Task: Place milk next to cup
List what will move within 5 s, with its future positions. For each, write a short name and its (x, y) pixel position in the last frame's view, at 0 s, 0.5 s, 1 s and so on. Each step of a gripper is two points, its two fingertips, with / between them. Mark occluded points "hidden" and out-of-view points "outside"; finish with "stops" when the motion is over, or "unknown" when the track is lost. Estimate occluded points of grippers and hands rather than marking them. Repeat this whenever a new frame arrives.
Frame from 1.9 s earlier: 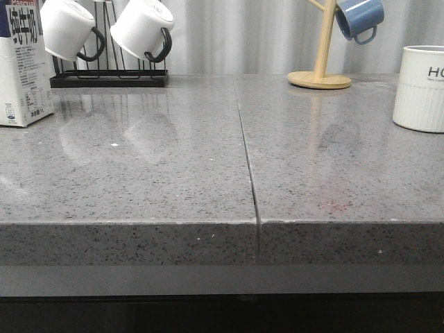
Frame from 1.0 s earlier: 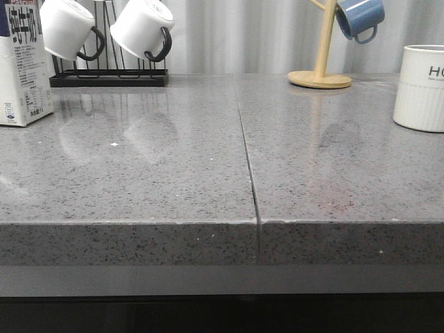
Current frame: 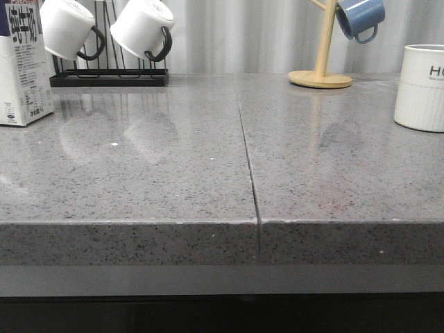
cream HOME mug: (429, 89) (429, 89) (429, 89) (426, 87) (351, 70) (275, 77) (249, 95) stops
robot's right gripper: outside outside outside outside (393, 45)/(396, 45) (285, 79)/(288, 79) (279, 95)/(289, 95) (301, 95)/(313, 94) (380, 39)/(382, 39) outside outside

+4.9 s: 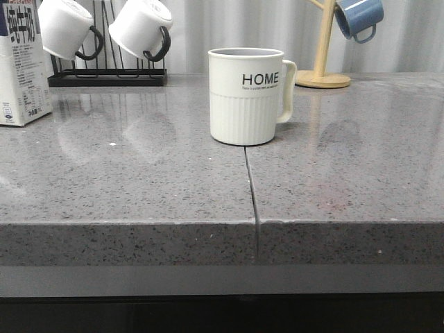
blue and white milk carton: (15, 57) (15, 57) (15, 57) (15, 57) (15, 55) (53, 41) (133, 46) (173, 60) (176, 62) stops
robot's left gripper: outside outside outside outside outside/(32, 18) outside outside (172, 13)/(209, 9) (161, 28)/(211, 25) outside outside

